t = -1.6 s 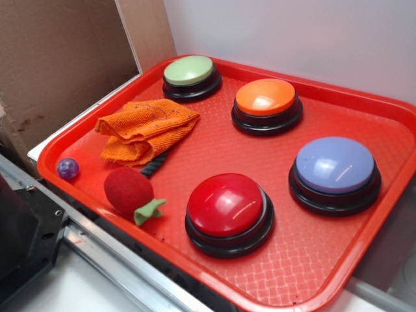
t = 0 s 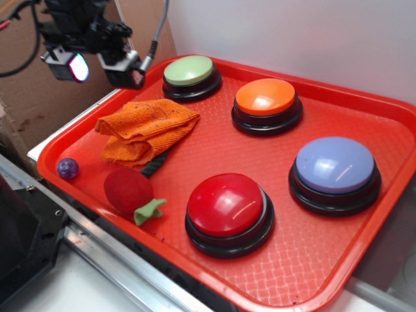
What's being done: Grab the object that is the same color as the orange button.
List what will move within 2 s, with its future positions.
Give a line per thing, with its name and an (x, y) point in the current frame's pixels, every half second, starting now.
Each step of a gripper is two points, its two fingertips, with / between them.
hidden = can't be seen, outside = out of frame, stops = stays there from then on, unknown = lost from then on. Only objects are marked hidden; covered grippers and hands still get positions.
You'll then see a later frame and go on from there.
robot's right gripper: (87, 80)/(132, 85) (111, 112)/(154, 118) (133, 124)/(169, 128) (140, 125)/(157, 127) (136, 107)/(149, 109)

